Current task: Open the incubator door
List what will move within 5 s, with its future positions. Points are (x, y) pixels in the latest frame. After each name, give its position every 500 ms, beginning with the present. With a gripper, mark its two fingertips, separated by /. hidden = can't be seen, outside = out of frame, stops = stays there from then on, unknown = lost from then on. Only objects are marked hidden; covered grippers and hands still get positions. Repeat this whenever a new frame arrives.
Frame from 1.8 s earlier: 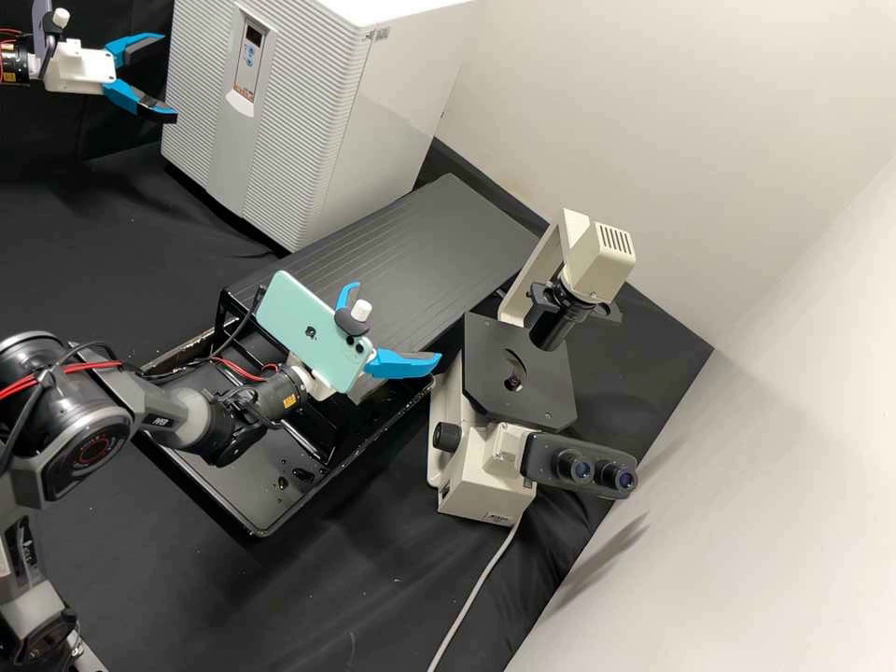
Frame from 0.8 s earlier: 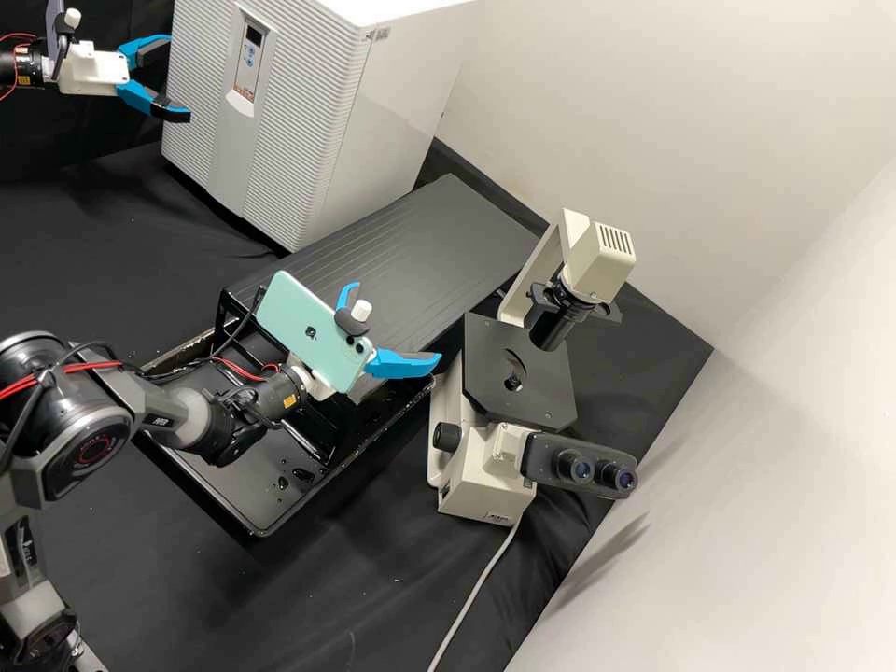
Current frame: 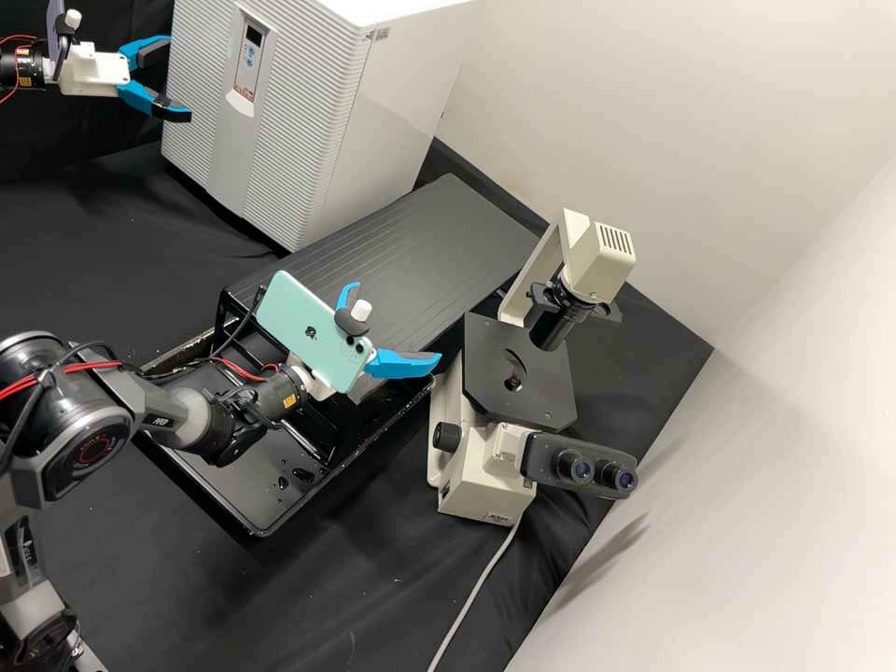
left gripper: (176, 38)/(192, 118) (176, 37)/(192, 102) (175, 37)/(191, 89) (174, 37)/(189, 77) (174, 39)/(187, 70) (173, 40)/(185, 68) (171, 42)/(184, 67) (171, 52)/(178, 74) (177, 77)/(180, 98) (166, 75)/(169, 102) (154, 64)/(161, 104)

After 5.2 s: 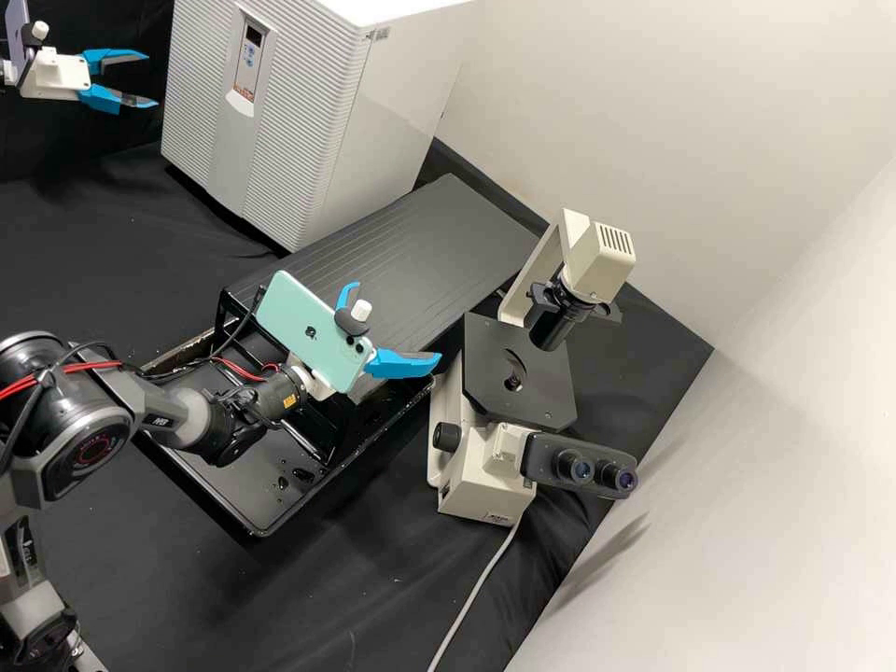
left gripper: (148, 56)/(158, 105) (147, 18)/(165, 80) (151, 15)/(172, 94) (166, 16)/(188, 98) (176, 23)/(198, 104) (178, 28)/(200, 107) (179, 31)/(201, 108) (180, 33)/(203, 109) (182, 31)/(203, 108) (186, 30)/(209, 108) (191, 32)/(214, 109)

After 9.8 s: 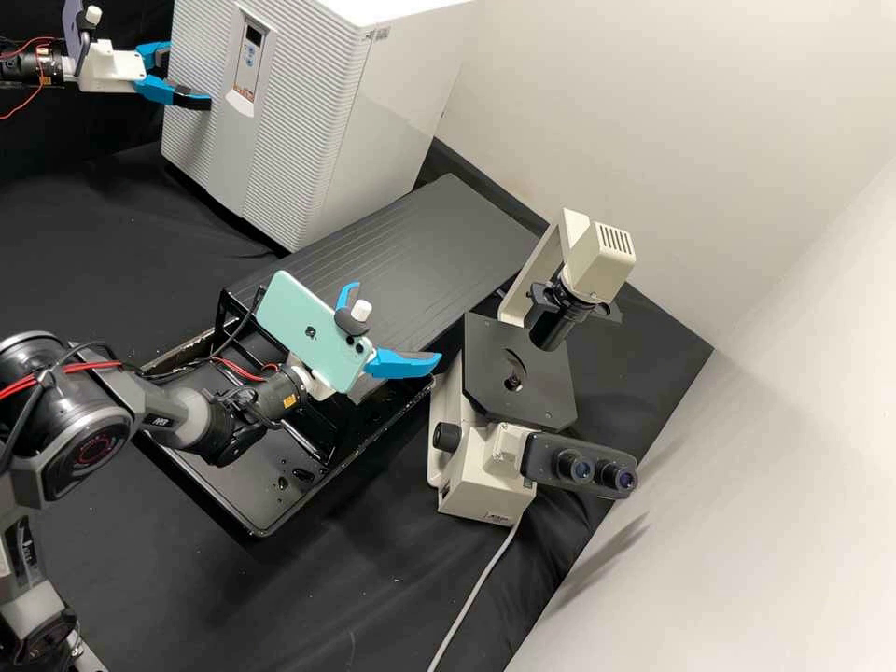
white ribbed incubator door: (248, 92) (245, 95) (244, 96) (238, 101) (237, 102) (234, 105) (231, 108) (228, 112) (225, 116) (222, 120) (221, 122)
left gripper: (188, 42)/(211, 105) (179, 43)/(202, 104) (177, 45)/(200, 104) (164, 50)/(185, 108) (160, 52)/(181, 109) (150, 56)/(171, 112) (142, 60)/(159, 111) (132, 68)/(147, 116) (121, 79)/(134, 125) (110, 90)/(121, 134) (103, 100)/(112, 138)

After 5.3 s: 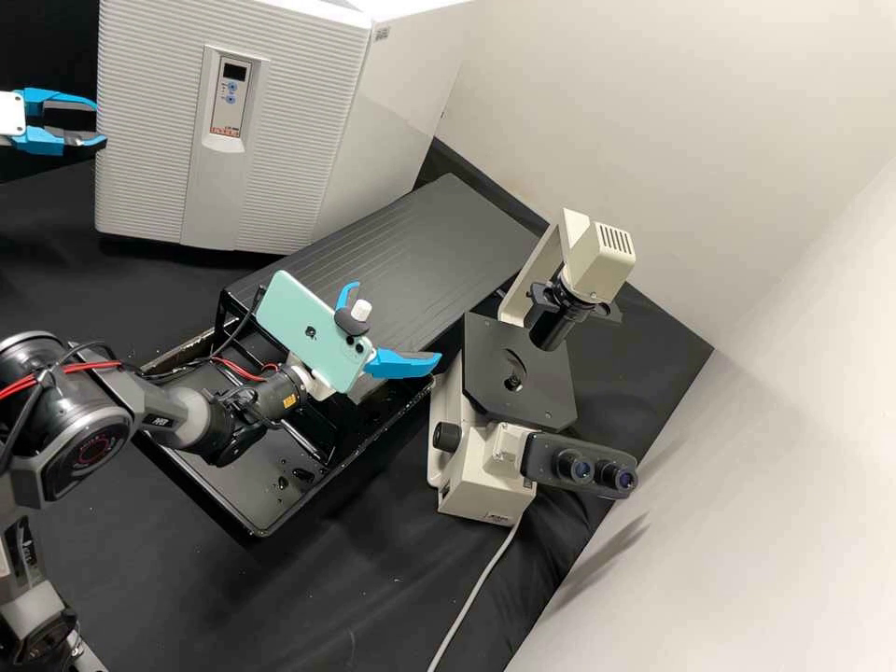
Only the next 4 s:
white ribbed incubator door: (221, 123) (221, 123) (221, 123) (221, 123) (221, 125) (226, 136) (240, 152) (256, 165) (259, 168)
left gripper: (99, 106)/(106, 140) (102, 90)/(110, 133) (105, 74)/(114, 126) (108, 57)/(118, 119) (110, 53)/(121, 128) (122, 66)/(131, 154) (140, 87)/(143, 180) (147, 90)/(152, 185) (118, 55)/(154, 153)

